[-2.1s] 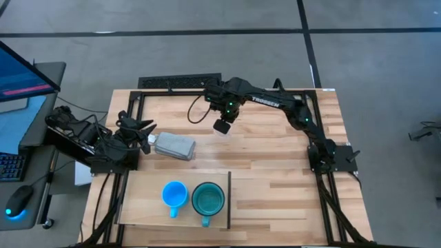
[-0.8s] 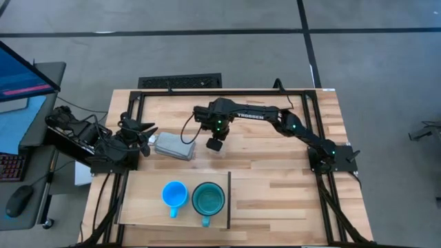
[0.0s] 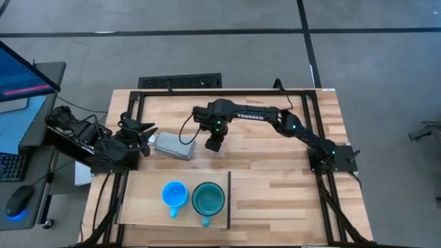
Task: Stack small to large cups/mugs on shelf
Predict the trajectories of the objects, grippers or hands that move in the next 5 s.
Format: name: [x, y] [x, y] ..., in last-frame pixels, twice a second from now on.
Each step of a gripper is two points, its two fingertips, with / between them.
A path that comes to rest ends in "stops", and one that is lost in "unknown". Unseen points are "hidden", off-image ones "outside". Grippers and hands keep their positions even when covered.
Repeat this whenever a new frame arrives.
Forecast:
robot's left gripper: [156, 124]/[158, 128] [156, 124]/[158, 128] [156, 124]/[158, 128] [156, 124]/[158, 128] [156, 124]/[158, 128] [156, 124]/[158, 128] [157, 124]/[160, 128] [156, 118]/[158, 122] [158, 112]/[161, 115] [175, 114]/[177, 117] [194, 117]/[195, 121]
robot's right gripper: [218, 142]/[219, 140] [216, 142]/[219, 136] [213, 133]/[216, 127] [210, 113]/[213, 106] [214, 106]/[217, 99] [219, 114]/[222, 108] [227, 122]/[230, 116] [242, 128]/[244, 122] [260, 126]/[261, 121] [266, 121]/[268, 116] [265, 124]/[268, 119]

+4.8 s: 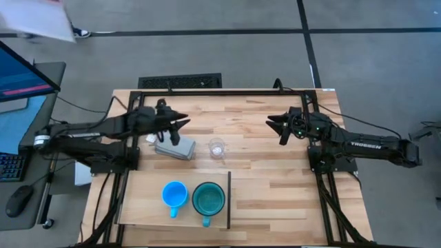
clear glass mug: [217, 148] [217, 148] [217, 148] [217, 148] [217, 148] [217, 148] [217, 148] [217, 148] [217, 148] [207, 143] [194, 136]
robot's left gripper: [189, 115]/[190, 119] [203, 115]/[204, 119] [208, 119]/[208, 124] [211, 124]/[211, 129] [215, 130]/[215, 135] [216, 135]/[216, 140] [215, 136]/[215, 141] [214, 138]/[214, 143] [214, 140]/[214, 142] [209, 139]/[209, 139] [201, 121]/[201, 121]

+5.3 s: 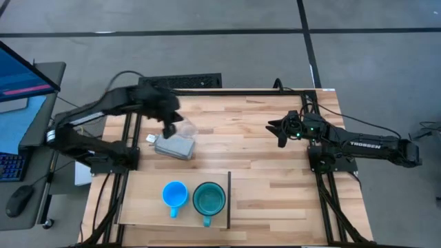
clear glass mug: [186, 132] [153, 152] [144, 165] [145, 175] [147, 184] [149, 192] stops
robot's left gripper: [184, 118]/[184, 118] [151, 140]/[151, 140] [144, 153]/[144, 153] [142, 165]/[142, 165] [149, 178]/[149, 178] [154, 183]/[154, 183] [153, 184]/[153, 184] [154, 184]/[153, 185] [154, 184]/[153, 185] [155, 182]/[153, 186] [153, 177]/[151, 181]

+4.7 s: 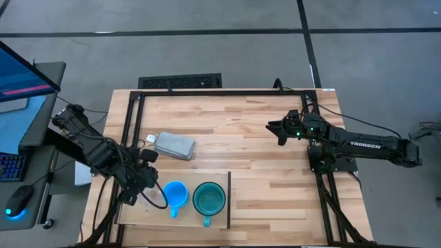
robot's left gripper: [155, 182]/[153, 185] [149, 171]/[148, 175] [143, 133]/[143, 137] [140, 112]/[141, 115] [132, 98]/[134, 100] [133, 100]/[136, 102] [141, 109]/[141, 109] [150, 119]/[150, 119] [157, 122]/[157, 122] [167, 120]/[167, 120] [169, 115]/[169, 115]
robot's right gripper: [265, 126]/[268, 123] [265, 126]/[268, 123] [265, 126]/[268, 123] [265, 125]/[268, 122] [269, 115]/[273, 113] [273, 106]/[275, 104] [274, 107]/[275, 105] [274, 107]/[275, 105] [272, 110]/[274, 108] [271, 111]/[273, 109] [270, 115]/[271, 113]

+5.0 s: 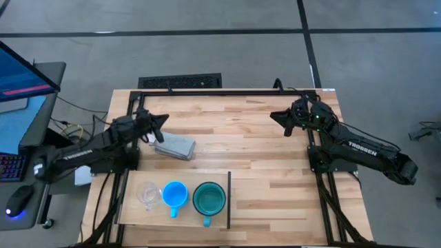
robot's left gripper: [169, 115]/[169, 115] [169, 115]/[169, 115] [169, 117]/[169, 117] [169, 117]/[169, 117] [167, 117]/[167, 117] [166, 115]/[166, 115] [160, 117]/[160, 117] stops
robot's right gripper: [270, 115]/[271, 113] [270, 116]/[271, 113] [272, 117]/[272, 116] [272, 116]/[272, 116] [274, 118]/[274, 118] [280, 121]/[280, 121] [281, 119]/[281, 119] stops

